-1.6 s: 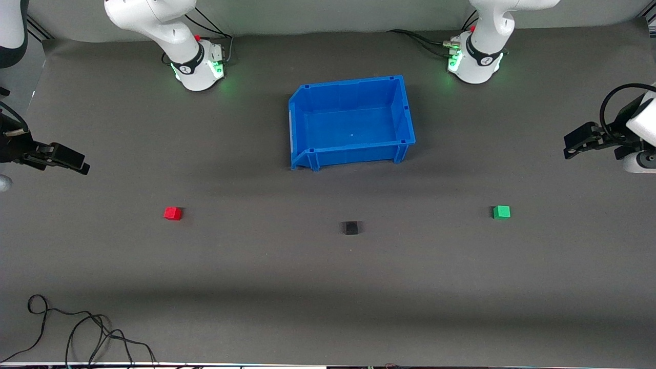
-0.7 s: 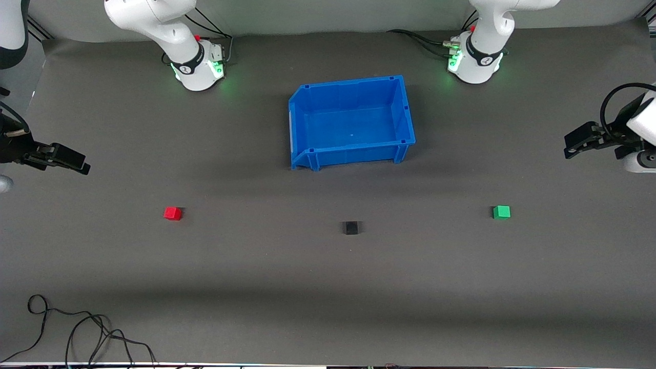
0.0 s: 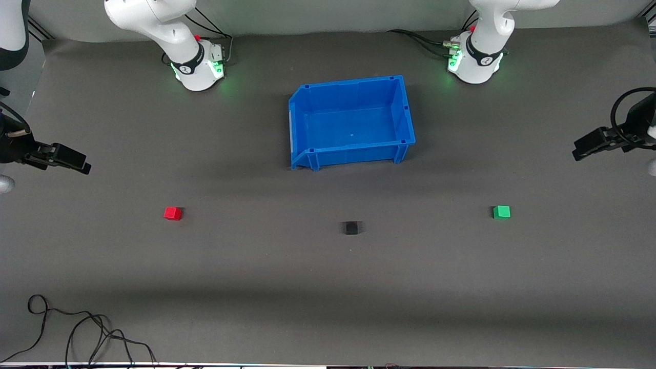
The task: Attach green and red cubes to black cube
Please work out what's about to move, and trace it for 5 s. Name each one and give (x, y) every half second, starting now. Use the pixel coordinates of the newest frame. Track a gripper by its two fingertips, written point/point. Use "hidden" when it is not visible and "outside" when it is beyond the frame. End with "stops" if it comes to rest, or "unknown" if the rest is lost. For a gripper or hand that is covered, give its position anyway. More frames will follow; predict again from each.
robot's left gripper: (576, 156)/(620, 149) (593, 166)/(613, 137) (598, 176)/(597, 140) (567, 189)/(562, 156) (538, 205)/(531, 175) (521, 216)/(514, 189) (514, 221)/(509, 195) (506, 224)/(501, 199) (506, 225)/(501, 200) (503, 219)/(501, 208) (513, 227)/(510, 216)
robot's right gripper: (49, 166)/(88, 170) (58, 179)/(95, 182) (93, 198)/(126, 202) (116, 204)/(146, 207) (135, 209)/(164, 212) (142, 215)/(170, 217) (156, 217)/(181, 218) (157, 220)/(182, 222) (159, 220)/(182, 222) stops

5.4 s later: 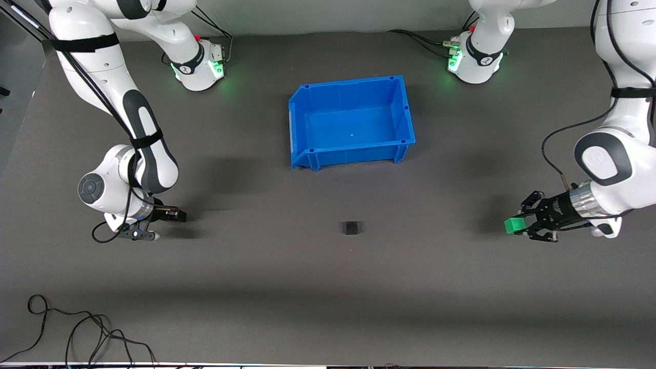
red cube: (173, 213) (173, 213) (175, 215) (182, 218) (210, 222) (228, 222) (256, 225) (282, 230) (302, 234) (323, 229) (332, 227)
green cube: (515, 225) (476, 226) (433, 226) (415, 226) (394, 224) (381, 226) (377, 230) (374, 230) (373, 229) (371, 228) (364, 225)
robot's left gripper: (516, 233)/(513, 221) (474, 234)/(472, 222) (429, 234)/(427, 223) (416, 233)/(415, 222) (395, 230)/(394, 219) (381, 233)/(379, 222) (377, 237)/(375, 226) (375, 236)/(373, 226) (374, 235)/(372, 225) (371, 234)/(369, 224) (364, 231)/(361, 221)
robot's right gripper: (165, 218)/(183, 220) (167, 218)/(178, 220) (168, 219)/(178, 220) (177, 221)/(184, 225) (210, 223)/(215, 231) (224, 222)/(228, 232) (254, 222)/(256, 233) (279, 227)/(280, 238) (298, 231)/(298, 242) (321, 226)/(320, 237) (329, 223)/(328, 235)

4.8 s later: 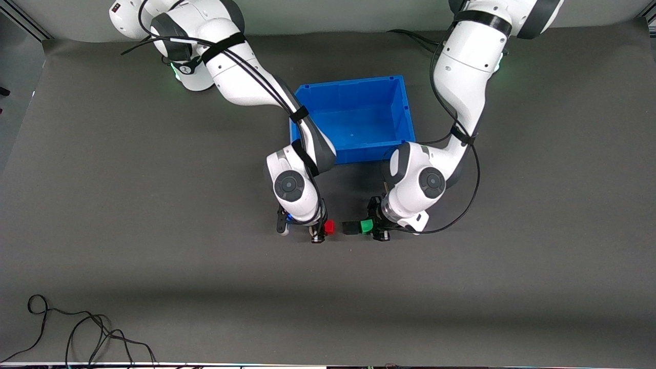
robot's left gripper: (367, 232)/(365, 222) (360, 231)/(358, 220) (360, 234)/(357, 222) (377, 249)/(371, 222) (438, 252)/(439, 223) (517, 226)/(531, 199) (550, 187)/(581, 170) (552, 160)/(592, 157) (555, 146)/(597, 145) (551, 148)/(594, 148) (553, 155)/(595, 155)
robot's right gripper: (325, 224)/(324, 235) (333, 223)/(332, 234) (333, 223)/(332, 234) (333, 222)/(331, 237) (331, 218)/(330, 245) (278, 189)/(285, 223) (147, 135)/(167, 166) (52, 122)/(88, 136) (33, 145)/(67, 152) (39, 144)/(74, 149) (39, 146)/(73, 150)

